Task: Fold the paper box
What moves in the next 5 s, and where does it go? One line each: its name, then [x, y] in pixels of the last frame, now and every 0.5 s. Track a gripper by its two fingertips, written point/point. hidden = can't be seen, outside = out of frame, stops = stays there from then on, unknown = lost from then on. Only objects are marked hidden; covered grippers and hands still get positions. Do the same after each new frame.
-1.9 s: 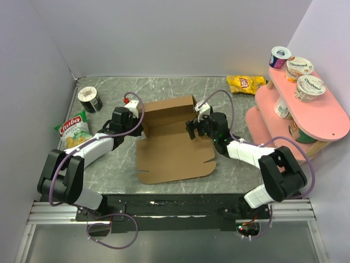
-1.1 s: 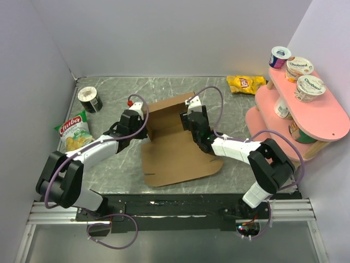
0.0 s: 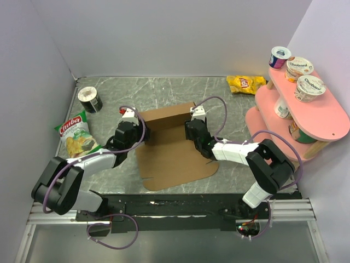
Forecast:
brown cardboard box: [174, 146] [168, 150] [167, 150] [165, 151] [162, 151] [163, 149] [165, 146] [168, 143] [171, 139] [175, 138] [178, 139]
robot's left gripper: [140, 129]/[149, 129] [139, 127]/[139, 127] [136, 124]/[137, 124] [136, 127]/[136, 127] [136, 128]/[136, 128] [134, 127]/[135, 127] [134, 128]/[135, 128] [133, 128]/[134, 128] [135, 127]/[135, 127] [141, 129]/[142, 129] [142, 129]/[143, 130]
robot's right gripper: [189, 129]/[198, 127] [184, 130]/[202, 125] [211, 112]/[227, 108] [205, 129]/[215, 124] [186, 135]/[198, 125] [181, 132]/[194, 122] [179, 125]/[191, 118] [181, 117]/[189, 113] [179, 114]/[193, 107] [186, 112]/[195, 105] [196, 107]/[197, 106]

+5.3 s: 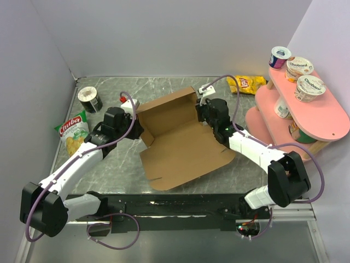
brown cardboard box: [180, 139] [182, 140] [184, 140] [185, 140] [184, 140] [184, 145] [184, 147] [180, 149] [174, 148] [170, 141] [168, 133]
robot's right gripper: [198, 106]/[198, 106] [200, 108]/[200, 108] [203, 109]/[203, 109] [202, 108]/[205, 108] [203, 106]/[217, 105] [199, 106]/[212, 103] [202, 106]/[205, 106] [201, 108]/[209, 106] [197, 120]/[215, 114] [191, 131]/[205, 126] [205, 129]/[216, 132]

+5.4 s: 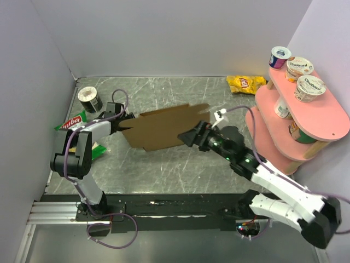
brown cardboard box: [166, 128] [167, 129] [167, 129] [169, 125] [171, 119] [172, 115] [173, 114] [173, 114] [169, 117] [162, 125] [162, 129]
robot's left gripper: [142, 134]/[145, 132] [133, 134]/[145, 129] [121, 115]/[134, 107] [139, 108]/[151, 102] [151, 145]/[162, 140] [132, 129]/[144, 124] [124, 90]/[136, 85] [122, 90]/[133, 87] [122, 100]/[134, 97] [124, 114]/[135, 114] [125, 111]/[136, 115]
robot's right gripper: [179, 135]/[191, 138] [180, 128]/[194, 133] [186, 138]/[199, 143] [188, 137]/[200, 142] [181, 107]/[193, 112] [204, 111]/[217, 116] [210, 131]/[223, 131] [200, 122]/[211, 118] [196, 117]/[196, 116] [192, 122]/[192, 122] [193, 123]/[193, 123]

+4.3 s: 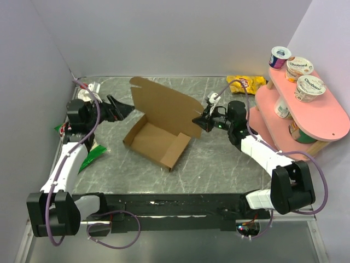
brown cardboard box: [163, 123] [161, 129] [162, 129] [163, 129] [165, 127] [167, 124] [170, 122] [173, 123] [174, 113] [177, 110] [178, 111]
robot's left gripper: [123, 107]/[134, 107] [123, 114]/[135, 116] [124, 103]/[136, 110] [129, 105]/[137, 111] [131, 106]/[133, 108] [140, 108]/[140, 108] [142, 109]/[142, 109] [142, 112]/[142, 112] [141, 113]/[141, 113] [146, 116]/[146, 116] [143, 115]/[151, 118]
robot's right gripper: [192, 119]/[192, 119] [192, 123]/[192, 123] [193, 123]/[193, 123] [194, 121]/[194, 121] [196, 119]/[196, 119] [197, 116]/[197, 116] [197, 115]/[201, 113] [199, 120]/[211, 116] [205, 123]/[217, 118] [204, 115]/[216, 110] [204, 113]/[217, 110]

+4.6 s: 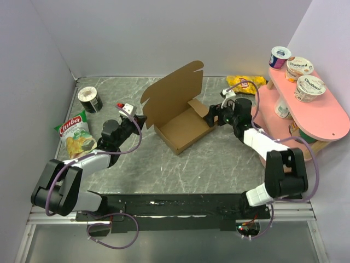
brown cardboard box: [178, 110] [178, 112] [179, 113] [180, 119] [182, 132] [183, 134] [183, 134] [182, 135] stops
robot's left gripper: [146, 116]/[146, 116] [143, 113]/[153, 117] [151, 113]/[151, 113] [148, 121]/[148, 121] [148, 132]/[148, 132] stops
robot's right gripper: [204, 117]/[216, 113] [204, 113]/[217, 110] [204, 114]/[217, 111] [212, 113]/[222, 106] [214, 116]/[224, 108] [214, 113]/[222, 104] [213, 112]/[221, 105] [208, 133]/[218, 132] [202, 148]/[212, 147] [200, 148]/[210, 147] [203, 142]/[214, 143]

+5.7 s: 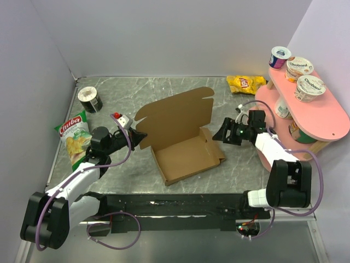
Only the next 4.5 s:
robot's left gripper: [146, 134]/[146, 134] [146, 134]/[146, 134] [147, 134]/[147, 134] [147, 134]/[147, 134] [145, 130]/[147, 132] [132, 122]/[147, 127] [126, 140]/[139, 138] [138, 161]/[149, 157] [144, 159]/[154, 154] [148, 152]/[157, 149]
robot's right gripper: [213, 138]/[223, 141] [211, 142]/[220, 146] [205, 145]/[214, 148] [199, 147]/[210, 149] [201, 146]/[209, 147] [202, 145]/[209, 146] [198, 145]/[209, 146] stops

